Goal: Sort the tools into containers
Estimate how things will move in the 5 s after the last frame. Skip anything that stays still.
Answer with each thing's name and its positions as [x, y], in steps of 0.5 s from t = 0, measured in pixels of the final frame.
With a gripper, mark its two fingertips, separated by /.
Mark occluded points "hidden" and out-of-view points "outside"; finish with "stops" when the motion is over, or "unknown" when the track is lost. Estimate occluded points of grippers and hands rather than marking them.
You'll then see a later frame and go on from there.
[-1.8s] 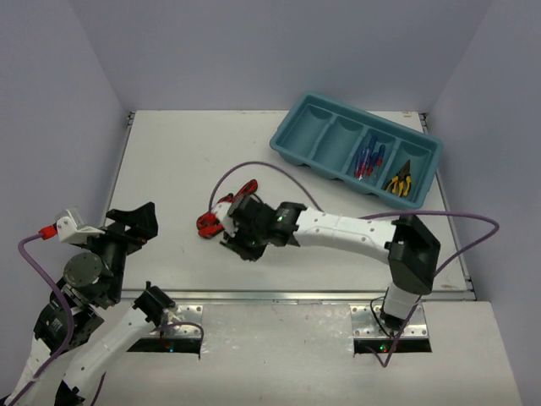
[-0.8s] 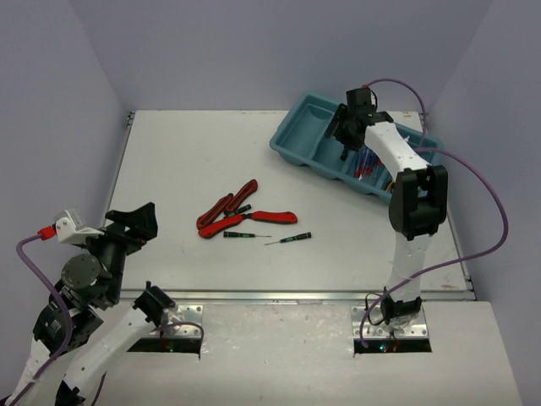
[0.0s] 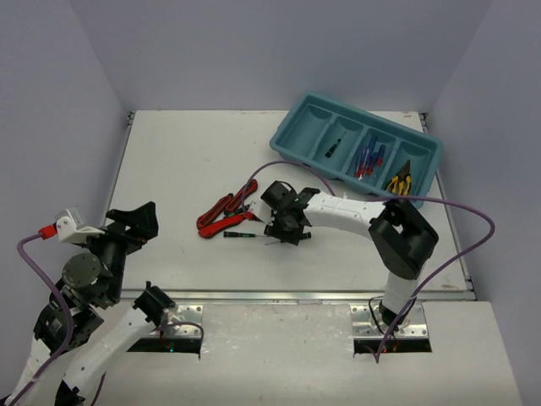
black-green precision screwdriver: [290, 239] [292, 238] [330, 179] [343, 150] stops
black-green precision screwdriver: [244, 235] [244, 233] [243, 233] [243, 233] [243, 233] [243, 233] [242, 237] [242, 245] [244, 248] [244, 249] [249, 240]
robot's left gripper: [126, 216]/[154, 202] [126, 216]/[154, 202] [161, 205]/[194, 198] [186, 208]/[218, 208] [209, 227]/[237, 215] [243, 228]/[270, 234] [245, 229]/[267, 244] [252, 233]/[261, 239] [257, 237]/[260, 238] [239, 240]/[257, 249] [243, 253]/[245, 254]
robot's right gripper: [291, 241]/[295, 229] [293, 240]/[293, 240] [321, 168]/[321, 168] [335, 129]/[351, 139] [335, 140]/[359, 146] [325, 172]/[347, 176] [324, 174]/[345, 177] [323, 173]/[344, 174] stops

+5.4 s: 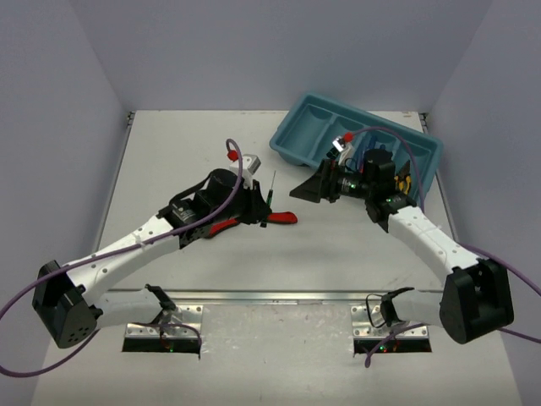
black-green precision screwdriver: [268, 202] [285, 203] [291, 201] [306, 183] [333, 152] hidden [336, 143] stops
black-green precision screwdriver: hidden hidden hidden hidden [234, 212] [234, 212] [234, 212] [235, 215] [236, 220] [241, 212] [263, 202]
red utility knife: [221, 226] [221, 226] [221, 226] [221, 226] [221, 226] [221, 226] [221, 226] [227, 229] [236, 236] [252, 241] [252, 241]
robot's left gripper: [268, 210]/[269, 210] [289, 211]/[290, 212] [291, 215]/[293, 215] [247, 196]/[274, 202] [206, 200]/[238, 203] [211, 200]/[243, 200] [241, 200]/[253, 205] [240, 206]/[249, 211] [242, 208]/[244, 209] [245, 193]/[247, 194] [267, 186]/[269, 186]
robot's right gripper: [291, 193]/[302, 192] [287, 202]/[293, 201] [285, 203]/[285, 203] [307, 173]/[307, 173] [343, 122]/[345, 124] [328, 124]/[345, 131] [319, 213]/[333, 213] [320, 218]/[333, 215] [320, 220]/[333, 216] [316, 224]/[327, 222] [288, 226]/[294, 222]

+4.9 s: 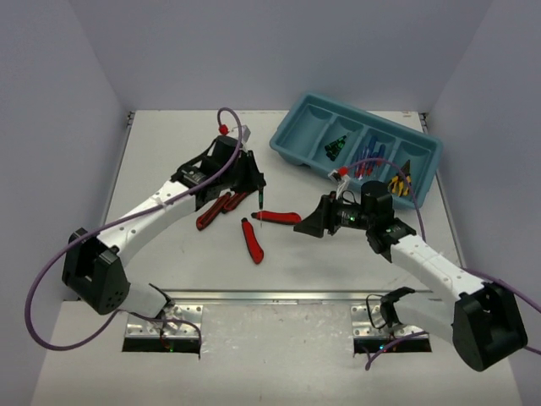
black-green precision screwdriver: [260, 201] [279, 205] [289, 192] [334, 151] [336, 148] stops
red utility knife: [277, 217] [277, 217] [277, 217] [277, 217] [277, 217] [277, 216] [276, 209] [280, 192] [317, 113] [303, 134] [301, 138]
robot's left gripper: [261, 183]/[263, 183] [280, 194]/[282, 193] [252, 191]/[278, 186] [213, 209]/[243, 204] [205, 220]/[235, 216] [178, 198]/[212, 197] [180, 206]/[213, 207] [182, 205]/[215, 207] [182, 204]/[215, 206] [183, 204]/[215, 206] [162, 204]/[195, 199]
robot's right gripper: [294, 228]/[301, 224] [272, 213]/[273, 213] [285, 195]/[286, 195] [336, 146]/[338, 147] [322, 143]/[341, 147] [272, 230]/[281, 212] [279, 224]/[281, 217] [275, 201]/[280, 195] [314, 108]/[320, 111] [297, 107]/[315, 122] [260, 193]/[285, 188]

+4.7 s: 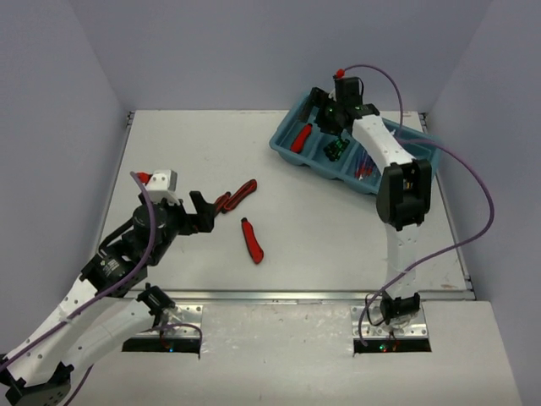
red utility knife: [252, 241] [252, 241] [254, 242] [281, 181] [295, 138] [295, 134] stops
red-black utility knife: [241, 196] [241, 196] [241, 196] [241, 196] [241, 196] [241, 196] [240, 197] [239, 197] [252, 203] [274, 211] [289, 212]
robot's left gripper: [182, 204]/[214, 205] [159, 204]/[192, 198] [157, 204]/[189, 198] [166, 204]/[198, 200] [175, 204]/[207, 202] [183, 206]/[215, 205] [227, 183]/[253, 193] [236, 181]/[252, 189] [245, 190]/[253, 193] [285, 196]/[294, 196] [285, 199]/[293, 198]
robot's right gripper: [297, 120]/[319, 129] [247, 237]/[271, 226] [251, 245]/[255, 243] [284, 177]/[290, 179] [294, 127]/[300, 131] [289, 109]/[313, 117] [310, 219]/[331, 217] [318, 231]/[339, 225] [314, 229]/[333, 225] [294, 231]/[310, 230] [283, 221]/[284, 221]

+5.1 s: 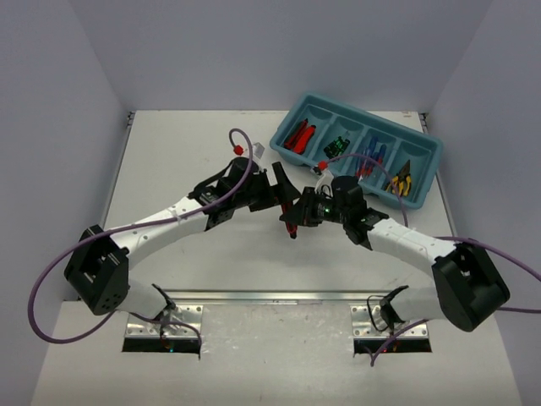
red-black utility knife: [289, 211] [300, 152] [309, 140] stops
red-black utility knife: hidden hidden [214, 211] [214, 211] [214, 211] [223, 210] [276, 198] [284, 195] [311, 158] [304, 121] [303, 132]
robot's left gripper: [276, 199]/[298, 194] [197, 169]/[230, 161] [198, 194]/[232, 198] [192, 189]/[221, 196] [203, 205]/[227, 214] [223, 211]/[230, 213] [284, 200]/[290, 199] [278, 202]/[291, 199] [202, 170]/[230, 164] [202, 208]/[231, 212] [197, 204]/[226, 207]
robot's right gripper: [281, 218]/[283, 218] [299, 154]/[301, 155] [293, 123]/[310, 133] [304, 131]/[329, 134] [305, 180]/[324, 178] [297, 202]/[312, 198] [268, 232]/[283, 227] [276, 219]/[279, 218] [300, 173]/[304, 174] [298, 123]/[302, 125] [292, 113]/[315, 123]

